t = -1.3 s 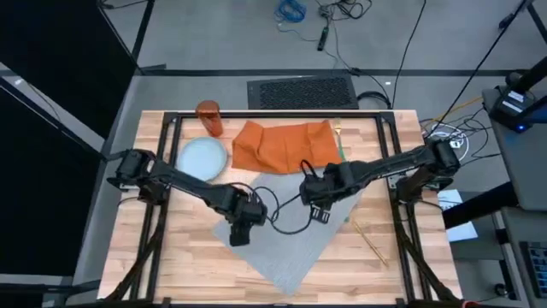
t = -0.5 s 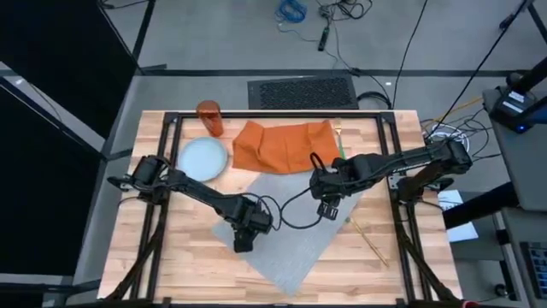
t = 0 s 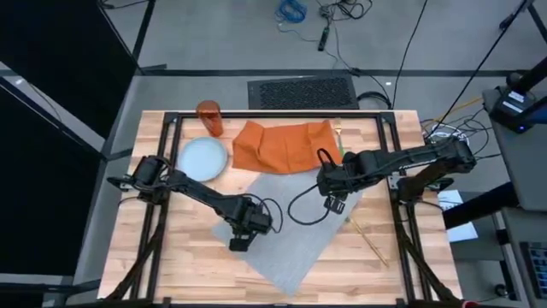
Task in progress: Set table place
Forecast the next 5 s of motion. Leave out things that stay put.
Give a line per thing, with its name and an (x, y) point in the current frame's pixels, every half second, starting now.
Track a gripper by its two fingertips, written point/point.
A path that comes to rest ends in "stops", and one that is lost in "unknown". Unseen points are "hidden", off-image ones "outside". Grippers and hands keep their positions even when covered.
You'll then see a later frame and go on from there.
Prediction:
gray placemat: (287, 215) (279, 217) (270, 219) (262, 221) (262, 221) (262, 221) (261, 221) (261, 221) (259, 221) (256, 221) (252, 222)
left gripper: (246, 228)/(248, 222) (240, 230)/(242, 225) (235, 232)/(237, 227) (229, 234)/(232, 229) stops
right gripper: (331, 197)/(338, 179) (331, 204)/(337, 187) (332, 211)/(336, 194) (332, 218)/(335, 202) (331, 211)/(333, 198) (330, 203)/(332, 195) (327, 197)/(328, 192) (323, 196)/(324, 192) (317, 198)/(318, 194) (306, 202)/(307, 197) (294, 207)/(294, 203)

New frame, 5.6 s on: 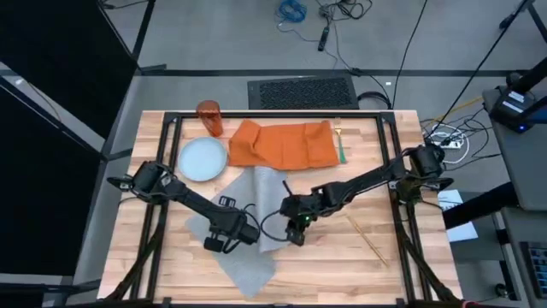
left gripper: (230, 234)/(232, 229) (230, 234)/(232, 229) (230, 234)/(232, 229) (222, 235)/(225, 230) (216, 235)/(219, 230) stops
right gripper: (279, 213)/(279, 209) (280, 215)/(280, 210) (281, 217)/(281, 213) (281, 216)/(281, 212) (290, 212)/(290, 208) (296, 214)/(295, 207) (302, 216)/(300, 205) (306, 222)/(302, 208) (302, 241)/(296, 226) (294, 242)/(289, 228) (291, 238)/(287, 230)

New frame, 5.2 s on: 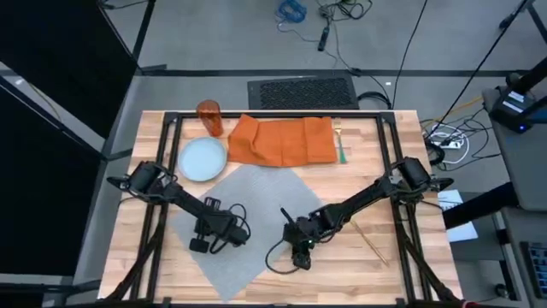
gray placemat: (247, 220) (245, 215) (243, 210) stops
right gripper: (290, 236)/(287, 231) (286, 232)/(285, 227) (284, 228)/(284, 223) (285, 226)/(285, 218) (286, 224)/(286, 213) (287, 221)/(287, 208) (288, 219)/(288, 204) (288, 221)/(288, 207) (287, 222)/(288, 210) stops

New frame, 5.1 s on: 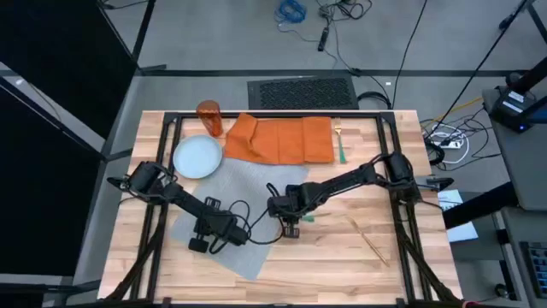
gray placemat: (242, 206) (242, 206) (243, 205) (243, 205) (243, 205) (243, 205) (243, 205) (246, 206) (250, 209) (252, 213) (254, 218)
gold spoon with green handle: (291, 216) (306, 208) (320, 199) (337, 189) (351, 180) (360, 187) (364, 194) stops
left gripper: (216, 235)/(219, 230) (216, 235)/(219, 230) (216, 235)/(219, 230) (216, 235)/(219, 230) (216, 235)/(219, 230) (216, 235)/(219, 230) (216, 235)/(219, 230) (221, 235)/(224, 230) stops
right gripper: (288, 218)/(289, 214) (302, 209)/(303, 205) (315, 199)/(318, 196) (334, 187)/(337, 184) (347, 179)/(351, 177) (357, 184)/(362, 183) (358, 191)/(367, 190) (343, 191)/(353, 184) (320, 181)/(328, 170) (310, 178)/(314, 171) (313, 198)/(315, 194)

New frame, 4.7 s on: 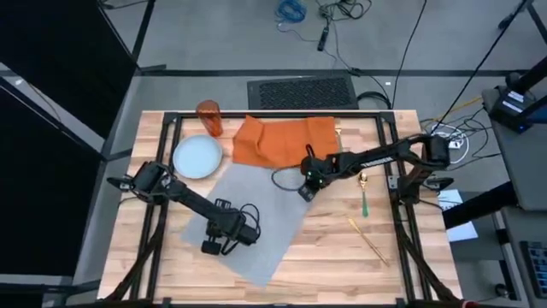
gray placemat: (253, 214) (255, 220) (262, 223) (266, 221) (269, 219) (271, 216) (271, 216) (273, 218) (273, 224) (273, 228) (274, 232)
left gripper: (227, 236)/(230, 231) (222, 231)/(225, 226) (228, 220)/(230, 215) (233, 217)/(234, 212) (237, 217)/(238, 212) (241, 216)/(242, 211) (245, 218)/(246, 213) (246, 221)/(247, 216) (245, 225)/(246, 220) (244, 229)/(245, 224) (244, 234)/(245, 228)
right gripper: (309, 181)/(311, 176) (316, 210)/(318, 205) (327, 235)/(330, 230) (326, 235)/(330, 228) (322, 228)/(327, 219) (317, 219)/(323, 206) (317, 215)/(321, 206) (319, 220)/(321, 216) (322, 232)/(324, 227) (324, 239)/(327, 234) (326, 242)/(328, 237)

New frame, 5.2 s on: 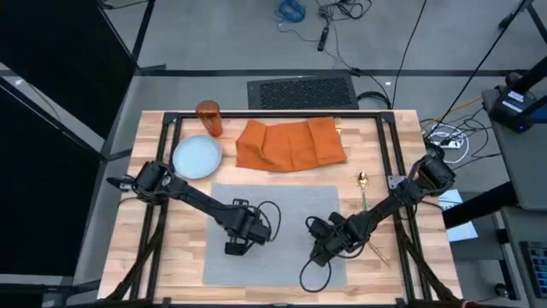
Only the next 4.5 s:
left gripper: (244, 235)/(245, 230) (247, 235)/(247, 230) (239, 204)/(238, 191) (233, 169)/(229, 156) (228, 136)/(220, 124) (234, 122)/(224, 109) (247, 121)/(237, 104) (244, 122)/(233, 106) (242, 123)/(229, 108) (239, 124)/(225, 110)
right gripper: (327, 243)/(329, 239) (331, 240)/(334, 233) (334, 221)/(340, 208) (331, 204)/(338, 189) (328, 188)/(333, 173) (326, 182)/(331, 165) (326, 181)/(331, 164) (323, 181)/(328, 164) (321, 181)/(324, 164) (318, 181)/(321, 163)

